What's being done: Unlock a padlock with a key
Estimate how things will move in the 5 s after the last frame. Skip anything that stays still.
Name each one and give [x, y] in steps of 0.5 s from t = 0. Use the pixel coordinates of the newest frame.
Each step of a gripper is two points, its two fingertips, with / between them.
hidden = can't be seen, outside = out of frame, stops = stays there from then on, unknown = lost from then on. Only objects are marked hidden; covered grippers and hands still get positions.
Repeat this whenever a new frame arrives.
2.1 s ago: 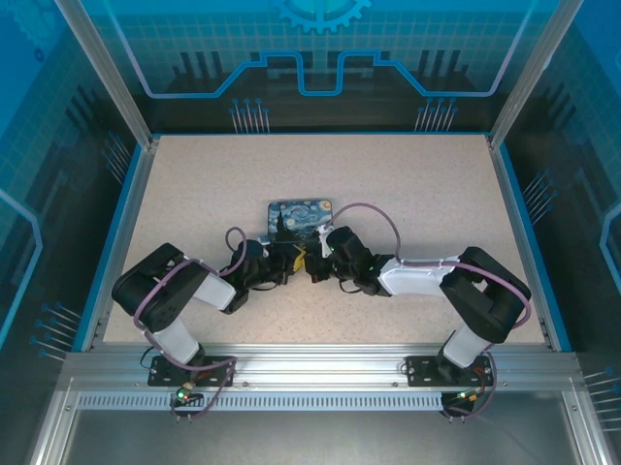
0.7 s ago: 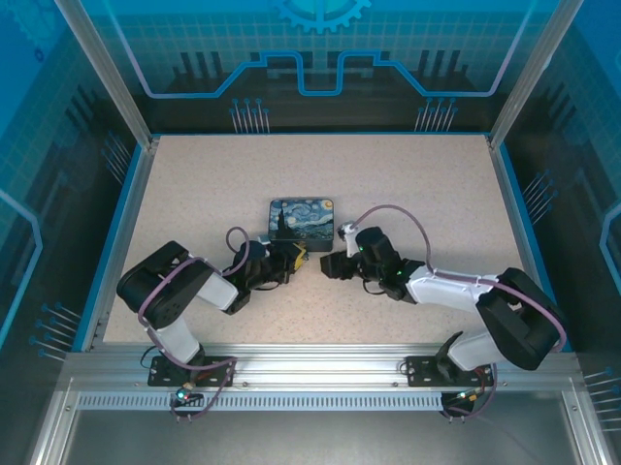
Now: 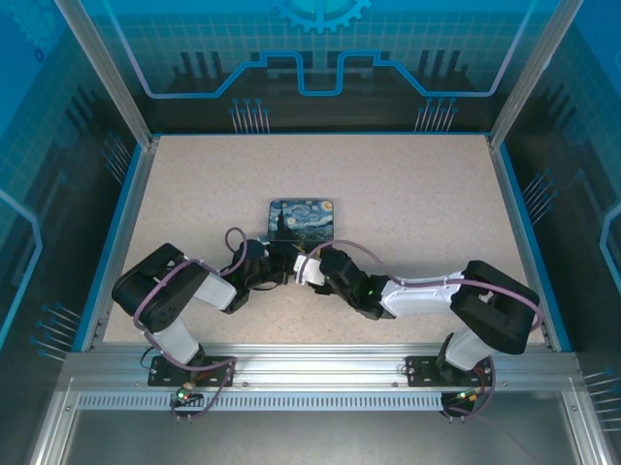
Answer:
small blue padlock: hidden hidden hidden hidden hidden [304, 246] [305, 248] [304, 253] [298, 255] [294, 256] [289, 258]
small silver key with ring: hidden hidden hidden hidden hidden hidden hidden [307, 259] [300, 263] [294, 266] [288, 268]
robot's left gripper: [302, 251]/[302, 249] [301, 252]/[302, 250] [301, 252]/[302, 249] [300, 251]/[301, 249] [304, 246]/[304, 244] [305, 242]/[305, 240] [305, 245]/[306, 243] [305, 249]/[306, 248] [284, 261]/[293, 252] [255, 236]/[274, 223] [248, 214]/[266, 200]
robot's right gripper: [314, 265]/[321, 249] [310, 262]/[314, 251] [308, 260]/[310, 256] [309, 257]/[309, 257] [312, 253]/[313, 253] [313, 249]/[313, 249] [312, 253]/[316, 253] [337, 244]/[350, 243] [338, 250]/[354, 247] [330, 241]/[351, 239] [317, 220]/[342, 226]

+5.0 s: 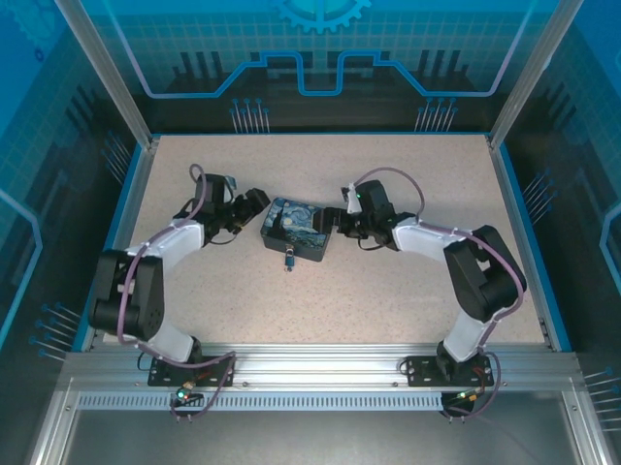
small blue padlock: [289, 258] [294, 253] [299, 248] [299, 248] [299, 248] [298, 248] [298, 247] [297, 247] [299, 247] [307, 243] hidden
small silver key with ring: [288, 268] [291, 263] [293, 257] [293, 257] [293, 257] [293, 257] [293, 256] [292, 255] [294, 255] [302, 252] hidden
robot's left gripper: [248, 214]/[266, 200] [261, 219]/[278, 207] [255, 211]/[273, 199] [268, 202]/[284, 192] [283, 204]/[298, 194] [283, 204]/[298, 194] [284, 204]/[299, 194] [284, 204]/[298, 194] [282, 206]/[297, 196] [283, 215]/[299, 206] [283, 214]/[299, 206]
robot's right gripper: [316, 219]/[341, 226] [304, 194]/[325, 200] [346, 179]/[369, 184] [317, 247]/[328, 251] [308, 249]/[315, 253] [304, 249]/[310, 253] [301, 248]/[307, 252] [301, 249]/[302, 249] [305, 248]/[305, 248] [314, 244]/[314, 244] [319, 233]/[319, 233]

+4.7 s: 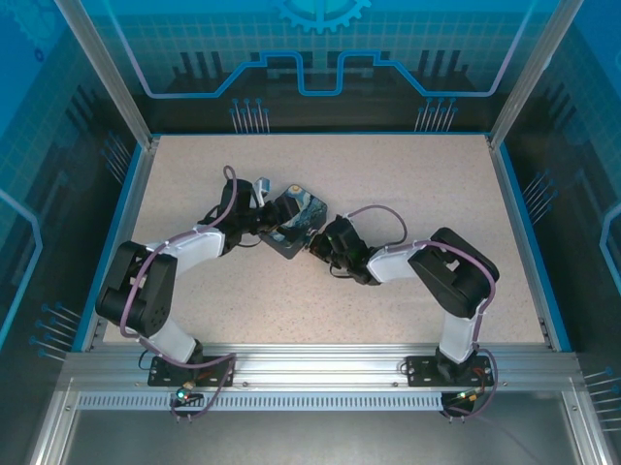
small blue padlock: [310, 240] hidden [347, 209] [351, 244] [343, 277] [342, 272] stops
small silver key with ring: [306, 250] hidden [344, 221] [349, 257] [343, 290] [342, 284] stops
robot's left gripper: [283, 215]/[299, 206] [284, 214]/[299, 206] [278, 211]/[295, 202] [257, 180]/[275, 172] [231, 201]/[253, 192] [222, 206]/[246, 197] [183, 208]/[211, 193] [174, 230]/[207, 219] [195, 227]/[226, 222] [198, 220]/[229, 219] [198, 214]/[230, 213]
robot's right gripper: [317, 240]/[317, 240] [321, 229]/[321, 229] [347, 211]/[347, 211] [359, 246]/[359, 246] [350, 279]/[350, 279] [343, 269]/[354, 273] [378, 220]/[403, 223] [421, 232]/[455, 236] [412, 220]/[444, 222] [406, 217]/[438, 216] [405, 217]/[438, 216]

